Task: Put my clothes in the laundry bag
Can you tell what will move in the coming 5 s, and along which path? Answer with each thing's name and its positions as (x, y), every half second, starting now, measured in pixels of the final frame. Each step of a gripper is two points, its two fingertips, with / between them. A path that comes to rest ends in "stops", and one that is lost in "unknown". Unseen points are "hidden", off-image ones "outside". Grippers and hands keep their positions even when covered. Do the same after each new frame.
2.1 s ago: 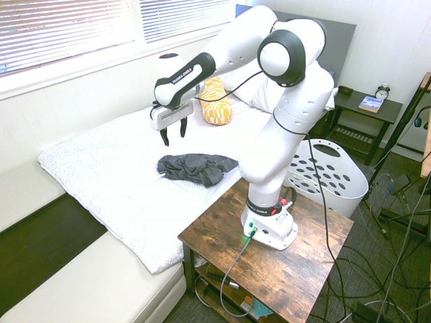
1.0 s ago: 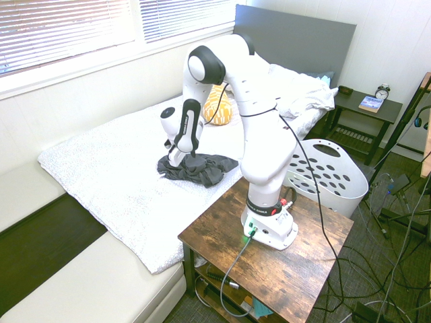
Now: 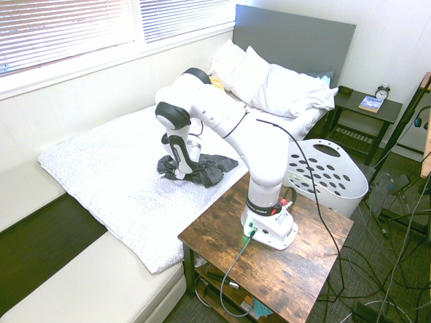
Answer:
dark gray shirt: (197, 168) (197, 168) (197, 168) (201, 162) (204, 157) (211, 148) (232, 128) (258, 124) (280, 132) (292, 141) (289, 153)
robot gripper: (193, 175)/(201, 164) (194, 172)/(199, 165) (197, 167)/(199, 163) (203, 149)/(205, 146) (210, 132)/(211, 129) (221, 108)/(222, 105) (249, 68)/(250, 65) (281, 54)/(282, 52) (312, 66)/(312, 64) (330, 94)/(331, 91) (318, 122)/(319, 119)

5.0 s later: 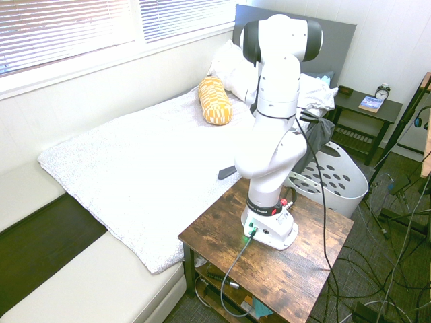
dark gray shirt: (289, 153) (265, 172) (263, 173) (263, 173) (263, 173) (263, 173) (263, 173) (263, 173) (263, 173) (263, 173) hidden
robot gripper: (318, 122)/(319, 119) (306, 133)/(310, 125) (287, 145)/(292, 136) (268, 157)/(274, 146) (249, 168)/(256, 157) (252, 173)/(259, 162) (254, 176)/(260, 166) (255, 173)/(258, 168) (255, 172)/(257, 170) (255, 172)/(257, 169) (262, 152)/(263, 149)

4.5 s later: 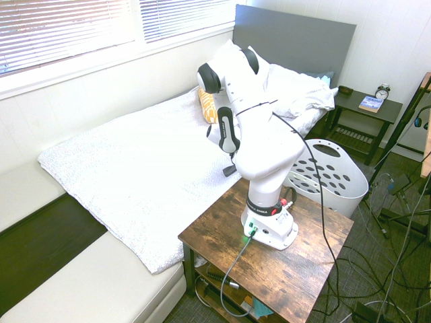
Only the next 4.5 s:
dark gray shirt: (263, 173) hidden hidden (304, 151) (305, 161) (298, 175) hidden hidden hidden hidden
robot gripper: (255, 172)/(257, 169) (262, 151)/(264, 148) (276, 132)/(278, 130) (303, 118)/(303, 115) (310, 132)/(310, 130) (300, 148)/(304, 140) (290, 147)/(299, 137) (282, 140)/(297, 134) (245, 135)/(262, 130) (194, 131)/(209, 124)

